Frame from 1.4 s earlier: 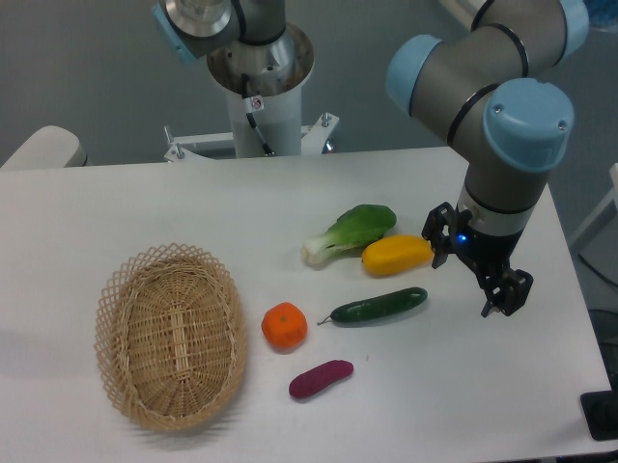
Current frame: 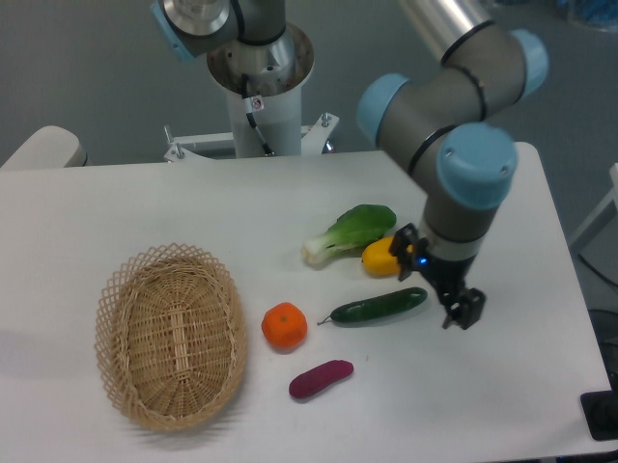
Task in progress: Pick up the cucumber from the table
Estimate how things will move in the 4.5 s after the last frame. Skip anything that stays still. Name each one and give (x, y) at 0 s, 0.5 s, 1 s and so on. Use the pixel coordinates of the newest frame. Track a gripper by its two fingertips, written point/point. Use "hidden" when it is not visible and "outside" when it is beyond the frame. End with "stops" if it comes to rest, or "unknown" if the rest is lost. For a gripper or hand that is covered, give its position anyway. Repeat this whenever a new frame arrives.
dark green cucumber: (379, 307) (379, 307) (379, 307) (379, 307) (380, 307) (387, 310) (377, 313) (346, 317) (314, 321) (296, 323)
gripper: (447, 323)/(406, 280) (413, 327)/(379, 286) (394, 322)/(365, 282) (387, 321)/(360, 281) (381, 317)/(367, 296) (383, 316)/(375, 304) (391, 324)/(382, 310) (351, 324)/(341, 310) (314, 331)/(303, 317) (295, 335)/(283, 321)

